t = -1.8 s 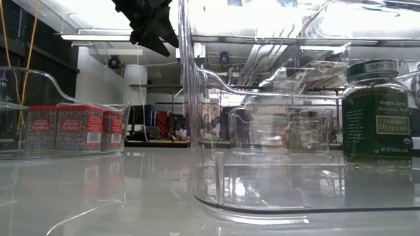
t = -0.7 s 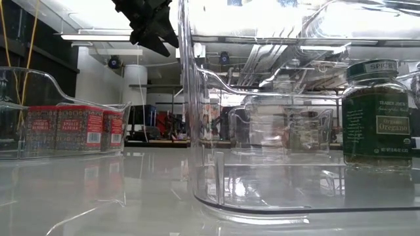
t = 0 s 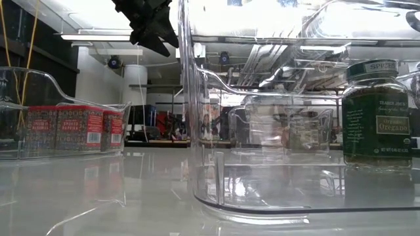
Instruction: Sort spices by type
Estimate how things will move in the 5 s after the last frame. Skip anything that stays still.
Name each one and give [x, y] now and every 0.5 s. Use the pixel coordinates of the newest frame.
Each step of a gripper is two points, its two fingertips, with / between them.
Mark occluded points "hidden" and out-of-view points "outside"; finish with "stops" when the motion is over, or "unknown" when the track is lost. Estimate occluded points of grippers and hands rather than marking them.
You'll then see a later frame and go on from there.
green oregano jar: [377, 115] [377, 115] [377, 115] [377, 115] [377, 115] [377, 115] [371, 116] [366, 117] stops
green oregano jar: hidden hidden hidden hidden [410, 34] [408, 78] [406, 99] [406, 109] stops
robot's left gripper: [170, 56]/[179, 48] [170, 56]/[179, 48] [170, 56]/[179, 49] [169, 56]/[178, 50] [161, 63]/[167, 58] [161, 63]/[166, 59] [161, 63]/[165, 60] [161, 63]/[165, 60] [161, 63]/[165, 60] [165, 53]/[167, 48] [118, 81]/[135, 80]
robot's right gripper: outside outside outside outside outside outside outside [412, 76]/outside [394, 31]/outside [292, 35]/[317, 44] [252, 83]/[263, 90]

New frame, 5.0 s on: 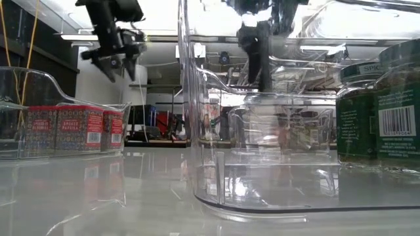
large clear plastic bin: [308, 108] [308, 108] [308, 108] [308, 108] [308, 108] [308, 108] [306, 108] [303, 108] [300, 108] [297, 108] [295, 108]
green oregano jar: hidden hidden hidden [115, 118] [142, 88] [201, 35] [224, 29] [218, 55] [213, 80] [215, 101] [216, 113]
robot's left gripper: [118, 81]/[135, 80] [106, 106]/[123, 107] [103, 124]/[120, 125] [106, 127]/[117, 128] [133, 88]/[140, 85] [196, 34]/[201, 21] outside [238, 55]/[240, 40] [216, 75]/[217, 60] [220, 81]/[219, 63] [210, 55]/[206, 34]
robot's right gripper: [252, 83]/[263, 90] [242, 86]/[253, 98] [229, 78]/[243, 93] [230, 79]/[244, 93] [263, 39]/[274, 52] [274, 45]/[285, 54] outside/[291, 16] outside/[298, 19] [289, 3]/[303, 23] [293, 15]/[307, 37] outside/[318, 12]

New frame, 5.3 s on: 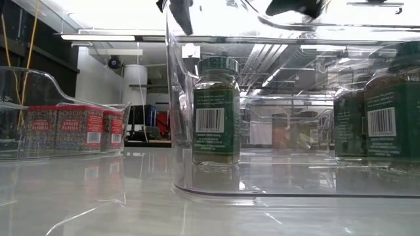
green oregano jar: [216, 113] [216, 113] [250, 113] [285, 114] [316, 115] [333, 114] stops
robot's left gripper: [189, 34]/[185, 22] [159, 44]/[159, 44] [167, 41]/[167, 41] [167, 43]/[167, 42] [167, 43]/[167, 43] [161, 38]/[161, 38] outside outside outside outside outside
robot's right gripper: outside/[267, 17] [213, 50]/[214, 51] [214, 62]/[215, 62] [272, 70]/[272, 70] [315, 73]/[315, 73] [315, 45]/[315, 45] [291, 24]/[291, 24] [282, 26]/[281, 31] [278, 27]/[278, 32] [279, 28]/[279, 32] [284, 29]/[284, 33]

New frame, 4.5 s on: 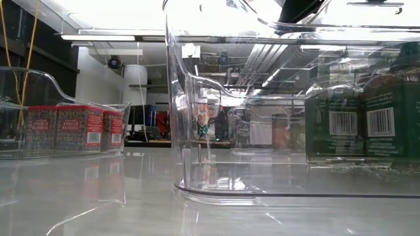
green oregano jar: [398, 109] [398, 109] [398, 109] [398, 109] [398, 109] [398, 109] [398, 109] [398, 109] [398, 109] [398, 109] [388, 114]
green oregano jar: hidden hidden [219, 10] [250, 32] [248, 78] [246, 96] [272, 111] [308, 141] [316, 146] [316, 146] [294, 145]
robot's left gripper: outside outside outside [276, 2]/outside [266, 36]/[263, 21] [257, 84]/[252, 74] [278, 38]/[276, 20] [248, 34]/[241, 16] [288, 64]/[272, 57] [292, 115]/[275, 116] [285, 141]/[265, 149]
robot's right gripper: [279, 28]/[279, 32] [284, 29]/[284, 33] [315, 15]/[315, 21] outside outside outside outside outside outside outside outside

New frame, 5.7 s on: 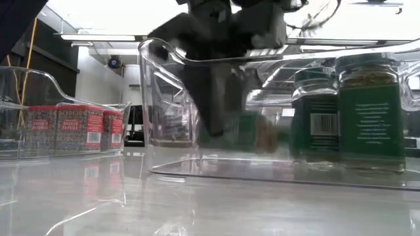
green oregano jar: [370, 114] [370, 114] [370, 114] [370, 114] [370, 114] [370, 114] [370, 114] [370, 114] [370, 114] [370, 114] [382, 113]
green oregano jar: [244, 132] [236, 12] [196, 1] hidden hidden hidden [202, 1] [221, 2] [260, 17] [306, 41] [319, 55]
robot's left gripper: [235, 137]/[221, 136] [228, 29]/[219, 19] outside [196, 2]/outside outside outside outside outside [173, 24]/[171, 6] [165, 52]/[171, 30] [166, 55]/[171, 34]
robot's right gripper: outside outside outside outside outside outside outside outside outside [303, 14]/[305, 42] [344, 27]/[342, 52]

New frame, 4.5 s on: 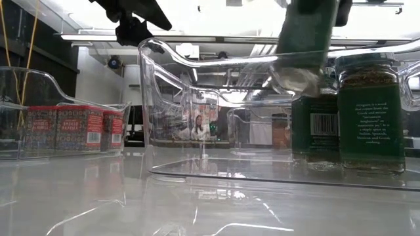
large clear plastic bin: [284, 116] [284, 116] [284, 116] [285, 116] [286, 116] [286, 116] [286, 116] [286, 115] [288, 112] [289, 109] [290, 106]
green oregano jar: [370, 114] [382, 113] [394, 112] [399, 111] [399, 110] [398, 110] [398, 110] [400, 110] [406, 109] [412, 107] [417, 106]
green oregano jar: [306, 41] [319, 55] [332, 70] [337, 87] [336, 106] [335, 110] [335, 110] [338, 110] [353, 108] [368, 105] [379, 104]
robot's left gripper: [165, 52]/[171, 30] [166, 55]/[171, 34] [166, 54]/[170, 35] [166, 55]/[171, 35] [165, 55]/[168, 37] [168, 58]/[171, 42] [166, 50]/[165, 31] outside outside outside [135, 3]/outside
robot's right gripper: [303, 14]/[305, 42] [344, 27]/[342, 52] [331, 29]/[322, 53] [335, 80]/[324, 93] [349, 74]/[330, 96] outside/[281, 16] [228, 69]/[229, 69] [214, 94]/[214, 94] [196, 92]/[196, 92] [196, 65]/[196, 65] [211, 30]/[211, 30]

